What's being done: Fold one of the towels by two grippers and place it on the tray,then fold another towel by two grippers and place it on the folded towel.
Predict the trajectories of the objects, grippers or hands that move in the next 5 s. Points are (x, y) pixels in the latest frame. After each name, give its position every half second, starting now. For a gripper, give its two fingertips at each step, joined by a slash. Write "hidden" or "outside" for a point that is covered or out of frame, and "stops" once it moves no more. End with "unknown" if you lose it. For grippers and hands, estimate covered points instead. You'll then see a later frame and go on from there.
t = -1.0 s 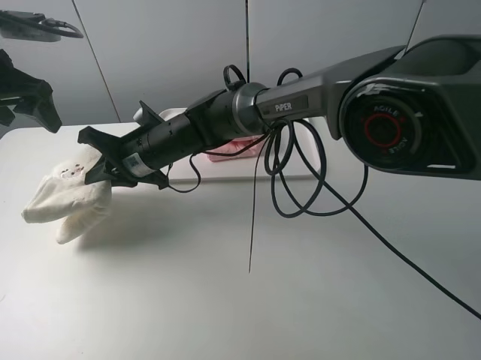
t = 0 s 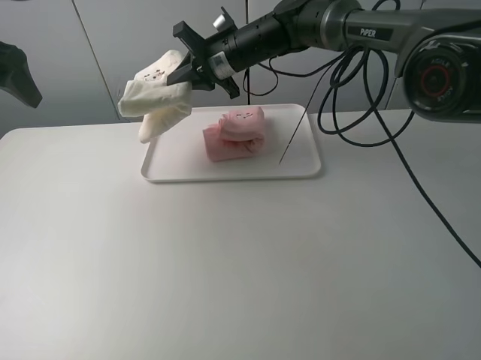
cream towel: (159, 96) (215, 93) (223, 108) (229, 118) (234, 124) stops
left gripper: (38, 104)/(0, 97) (38, 104)/(0, 97) (38, 104)/(0, 97) (39, 104)/(0, 97) (39, 103)/(0, 96) (31, 95)/(0, 89) (23, 86)/(0, 82) outside outside outside outside
right gripper: (167, 81)/(168, 77) (221, 79)/(222, 76) (229, 94)/(230, 91) (236, 104)/(236, 101) (248, 106)/(245, 103) (286, 67)/(266, 70) (325, 29)/(288, 36) (375, 16)/(323, 29) (444, 82)/(384, 88) (479, 164)/(464, 164) outside

